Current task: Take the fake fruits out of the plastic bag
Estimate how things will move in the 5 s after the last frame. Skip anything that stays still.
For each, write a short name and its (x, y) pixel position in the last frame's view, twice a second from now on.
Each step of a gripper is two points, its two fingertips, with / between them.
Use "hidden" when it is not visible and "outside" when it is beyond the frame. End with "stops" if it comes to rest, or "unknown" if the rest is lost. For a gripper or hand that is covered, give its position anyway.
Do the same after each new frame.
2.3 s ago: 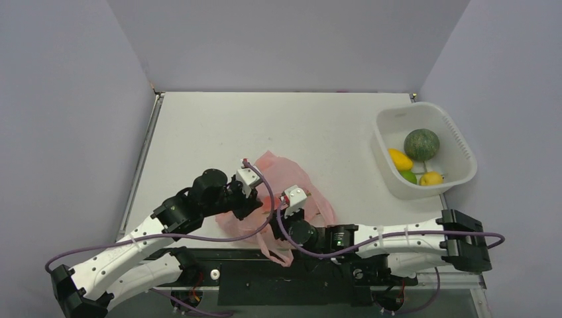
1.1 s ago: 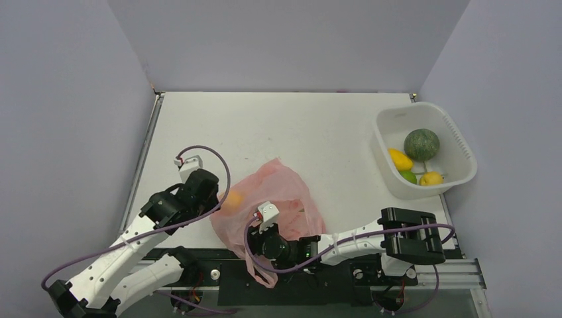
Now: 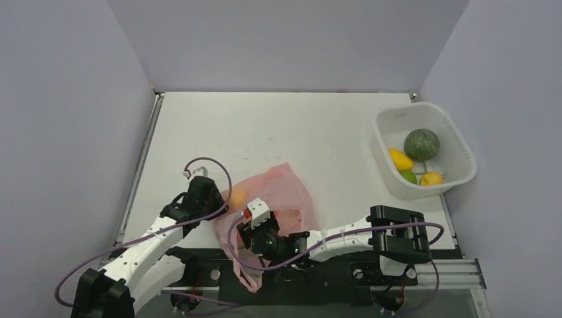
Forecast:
pink plastic bag: (264, 213) (266, 213) (274, 211) (283, 207) (282, 207) (276, 210) (274, 211) (279, 211) stops
yellow-orange fake fruit: (235, 197) (237, 193) (238, 193) hidden hidden hidden (290, 205) (314, 183) (354, 160) (394, 157) (398, 156)
robot's left gripper: (220, 209)/(227, 206) (218, 183)/(228, 180) (239, 190)/(245, 189) (244, 197)/(249, 196) (244, 196)/(249, 196) (237, 193)/(243, 192) (223, 170)/(238, 168) (198, 135)/(218, 136) (217, 152)/(234, 156) (220, 146)/(236, 150) (229, 148)/(244, 154)
robot's right gripper: (242, 228)/(258, 217) (251, 224)/(259, 219) (250, 212)/(270, 203) (250, 212)/(271, 201) (253, 206)/(268, 198) (268, 214)/(284, 205) (284, 218)/(298, 207) (296, 196)/(313, 186) (362, 150)/(382, 157) (405, 160)/(420, 173) (392, 155)/(413, 170)

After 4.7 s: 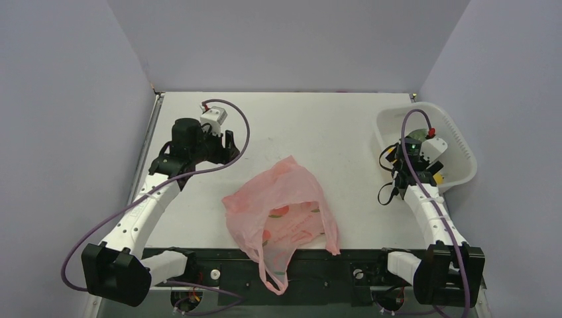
robot's left gripper: (223, 146)/(239, 151) (230, 149)/(245, 155) (240, 156)/(254, 162) (262, 149)/(271, 151) (285, 165)/(293, 166) (284, 186)/(291, 187) (288, 188)/(295, 189) (269, 170)/(278, 170) (229, 174)/(242, 175) (256, 204)/(267, 215) (257, 205)/(258, 206)
robot's right gripper: (400, 157)/(419, 174) (361, 152)/(385, 160) (309, 204)/(325, 192) (288, 239)/(297, 230) (289, 216)/(301, 211) (286, 202)/(308, 198) (277, 200)/(300, 193) (278, 198)/(298, 192) (276, 199)/(296, 193) (276, 198)/(296, 193) (279, 196)/(300, 191)

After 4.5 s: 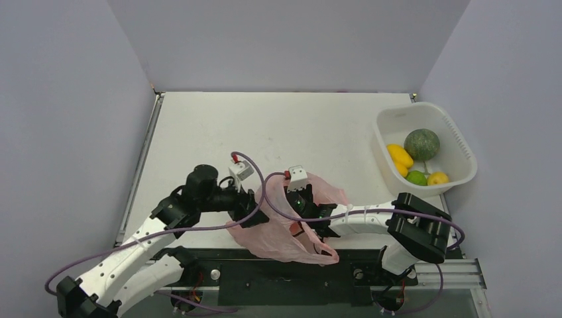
pink plastic bag: (286, 220) (285, 213) (283, 206) (281, 211) (280, 212) (279, 211) (279, 210) (265, 199) (244, 185) (222, 170) (215, 165)
red-orange fake peach: hidden hidden (301, 206) (291, 215) (290, 217) (286, 209) (281, 199) (307, 185) (349, 165) (390, 146) hidden
robot's left gripper: (258, 205)/(268, 217) (255, 204)/(256, 205) (243, 194)/(245, 195) (248, 197)/(249, 198) (248, 198)/(250, 199) (249, 198)/(250, 198) (248, 197)/(249, 198) (224, 179)/(226, 180) (194, 174)/(197, 173) (189, 174)/(208, 174) (187, 171)/(207, 172)
robot's right gripper: (276, 198)/(296, 193) (280, 196)/(300, 191) (288, 201)/(306, 195) (280, 211)/(301, 202) (279, 208)/(302, 199) (274, 214)/(295, 205) (273, 209)/(288, 201) (290, 198)/(305, 190) (331, 170)/(348, 168) (370, 150)/(388, 158) (413, 148)/(428, 161)

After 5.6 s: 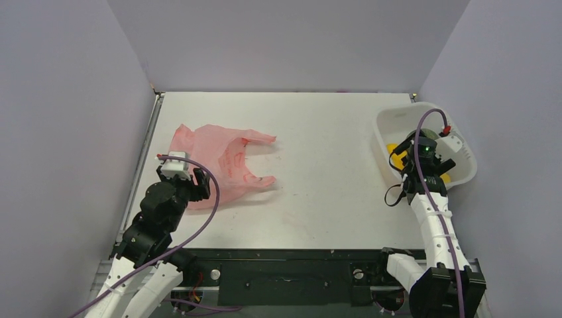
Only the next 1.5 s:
robot's left gripper: (189, 171)/(208, 173) (187, 171)/(208, 173) (179, 171)/(200, 172) (146, 175)/(164, 179)
robot's right gripper: (406, 148)/(426, 167) (359, 151)/(385, 161) (371, 169)/(398, 169) (426, 171)/(452, 181)

